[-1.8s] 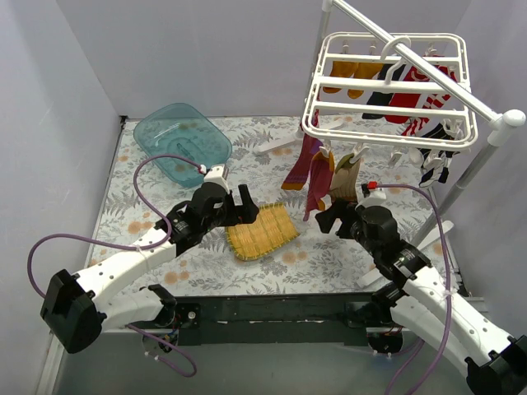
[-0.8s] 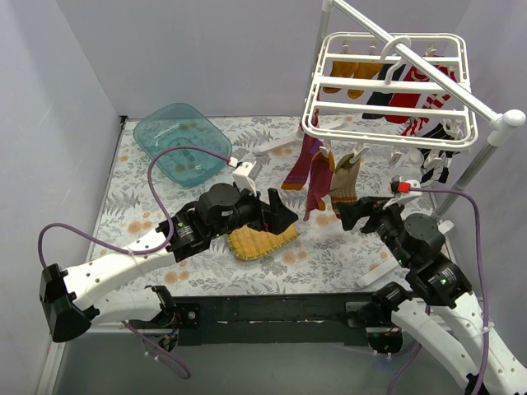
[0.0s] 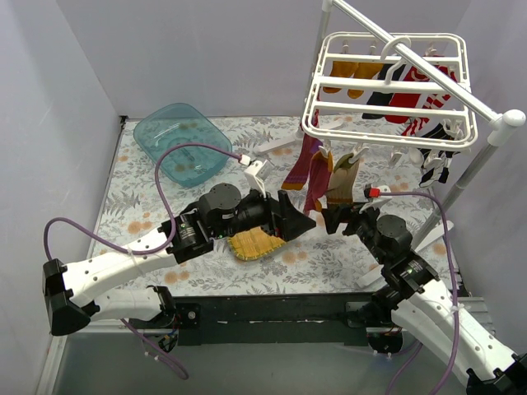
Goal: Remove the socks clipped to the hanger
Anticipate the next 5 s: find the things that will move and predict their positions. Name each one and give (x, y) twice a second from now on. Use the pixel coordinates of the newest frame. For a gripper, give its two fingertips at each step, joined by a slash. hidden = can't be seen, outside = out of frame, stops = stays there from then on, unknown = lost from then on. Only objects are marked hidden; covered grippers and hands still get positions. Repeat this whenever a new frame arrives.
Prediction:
beige striped sock: (342, 183) (340, 186) (338, 190) (338, 192) (336, 195) (333, 194) (329, 192) (324, 191) (321, 192) stops
maroon sock with orange heel: (319, 181) (317, 179) (315, 177) (314, 180) (315, 184) (314, 183) (312, 181) (311, 180) (309, 179) stops
robot's left gripper: (294, 211)/(316, 221) (306, 200)/(324, 209) (324, 185)/(343, 198) (315, 179)/(336, 191) (294, 217)/(308, 233) (302, 225)/(312, 240) (307, 227)/(308, 229) (297, 223)/(298, 224) (298, 225)/(300, 226) (301, 227)/(303, 228) (305, 228)/(306, 229)
robot's right gripper: (322, 209)/(348, 203) (332, 204)/(333, 204) (328, 208)/(328, 208) (322, 220)/(322, 220) (316, 224)/(316, 224) (311, 220)/(311, 220) (311, 218)/(313, 214) (348, 194)/(364, 184) (344, 168)/(362, 164) (338, 153)/(357, 149) (337, 145)/(353, 142)

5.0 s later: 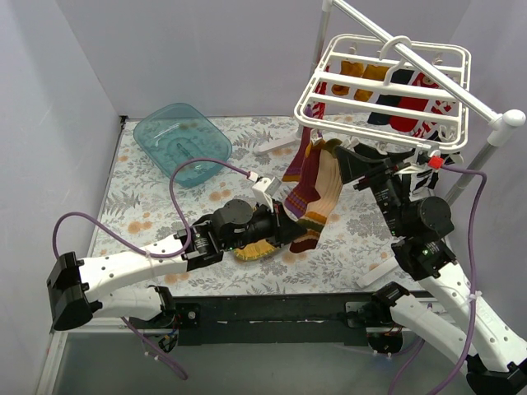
beige striped sock: (321, 195) (313, 213) (291, 214) (261, 185) (223, 141) (198, 143) (192, 154) stops
maroon sock with orange heel: (306, 179) (311, 176) (323, 184) (325, 182) (322, 180) (320, 183) (321, 188) (318, 185) (316, 183) (326, 191) (334, 200)
robot's left gripper: (305, 228)/(306, 229) (306, 230)/(308, 231) (292, 220)/(294, 221) (262, 177)/(264, 177) (222, 125)/(224, 124) (194, 126)/(204, 120) (193, 127)/(217, 113) (252, 156)/(272, 158) (295, 177)/(309, 190) (328, 197)/(331, 199) (336, 202)/(337, 203)
robot's right gripper: (337, 145)/(353, 141) (351, 139)/(352, 139) (353, 139)/(354, 139) (353, 140)/(354, 140) (353, 142)/(354, 142) (351, 145)/(352, 145) (351, 145)/(352, 145) (350, 147)/(351, 147) (348, 149)/(349, 149) (350, 151)/(350, 151) (345, 168)/(359, 165)

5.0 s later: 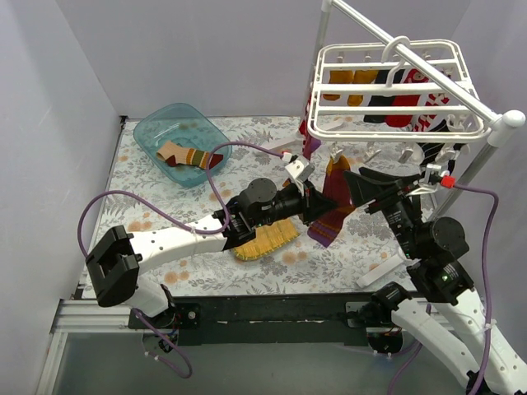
maroon sock with orange heel: (334, 201) (334, 202) (339, 202) (342, 199) (344, 196) (347, 200) (348, 201) (349, 202) (348, 202) (348, 203) (345, 215)
maroon sock with purple heel: (307, 155) (311, 158) (310, 159) (308, 158) (306, 156) (311, 161) (312, 168) (312, 174) (309, 171) (308, 169) (309, 166)
robot's left gripper: (336, 202)/(337, 203) (336, 199)/(338, 200) (341, 200)/(343, 201) (346, 204)/(348, 205) (344, 196)/(352, 204) (343, 177)/(354, 186) (350, 148)/(362, 159) (356, 150)/(367, 161) (361, 145)/(372, 157) (368, 149)/(372, 154) (368, 150)/(373, 155)
robot's right gripper: (345, 170)/(359, 167) (335, 207)/(352, 204) (323, 214)/(342, 209) (330, 210)/(332, 209) (330, 213)/(330, 213) (331, 216)/(331, 216) stops

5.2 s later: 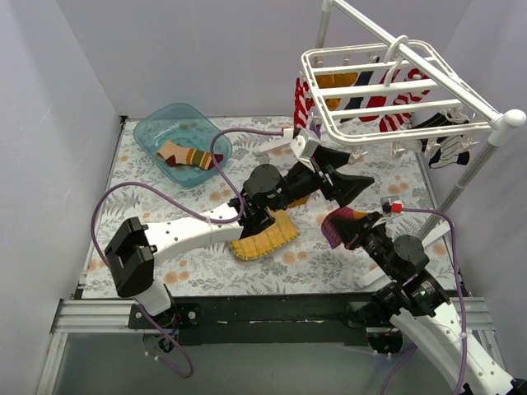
maroon sock with orange heel: (342, 225) (343, 230) (334, 223) (330, 223) (326, 222) (320, 220) (286, 187) (230, 132) (208, 131) (197, 144) (197, 145)
robot's left gripper: (355, 156)/(374, 178) (318, 180)/(334, 204) (302, 215)/(317, 237) (306, 223)/(321, 247) (318, 225)/(327, 245) (321, 226)/(322, 228) (281, 185)/(283, 185) (221, 120)/(223, 119) (196, 111)/(198, 110) (175, 138)/(198, 121) (227, 143)/(251, 134)
robot's right gripper: (332, 218)/(332, 218) (329, 218)/(329, 218) (320, 218)/(320, 218) (319, 217)/(319, 217) (317, 215)/(317, 215) (315, 215)/(318, 213) (320, 214)/(330, 209) (322, 215)/(332, 210) (325, 217)/(336, 212) stops

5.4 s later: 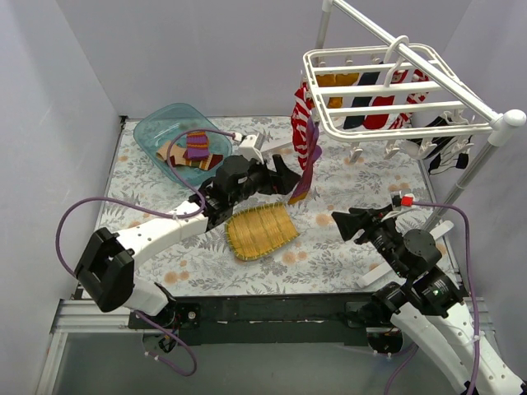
maroon sock with purple heel: (308, 162) (311, 163) (317, 169) (326, 174) (334, 181) (337, 183) (338, 186) (339, 190) stops
robot's left gripper: (276, 173)/(299, 175) (297, 178)/(318, 184) (320, 182)/(322, 183) (333, 190)/(335, 190) (344, 205)/(346, 205) (346, 205)/(348, 206) (338, 196)/(350, 202) (337, 164)/(352, 171) (343, 145)/(359, 151) (344, 139)/(361, 145) (344, 135)/(361, 141)
robot's right gripper: (333, 212)/(349, 209) (333, 212)/(349, 209) (327, 216)/(344, 212) (321, 214)/(340, 209) (320, 213)/(339, 208) (331, 210)/(331, 210) (331, 212)/(331, 212) (330, 215)/(330, 215) stops

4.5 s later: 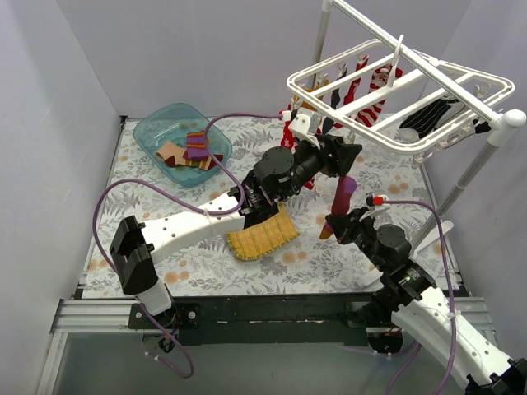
maroon sock with purple heel: (341, 193) (341, 193) (340, 193) (333, 222) (334, 229) (335, 222) (330, 215) (327, 212) (313, 203) (279, 177) (244, 151)
robot's left gripper: (344, 139)/(361, 145) (344, 135)/(361, 141) (345, 131)/(356, 135) (348, 131)/(353, 132) (336, 143)/(362, 155) (305, 171)/(326, 186) (302, 206)/(321, 225) (310, 207)/(329, 230) (324, 218)/(326, 220) (310, 203)/(313, 204) (252, 166)/(254, 165)
robot's right gripper: (328, 216)/(328, 216) (327, 215)/(327, 215) (327, 217)/(327, 217) (327, 218)/(327, 218) (328, 217)/(328, 217) (329, 216)/(329, 216) (325, 210)/(325, 210) (319, 209)/(319, 209) (318, 210)/(318, 210) (315, 212)/(331, 205) (324, 209)/(342, 205)

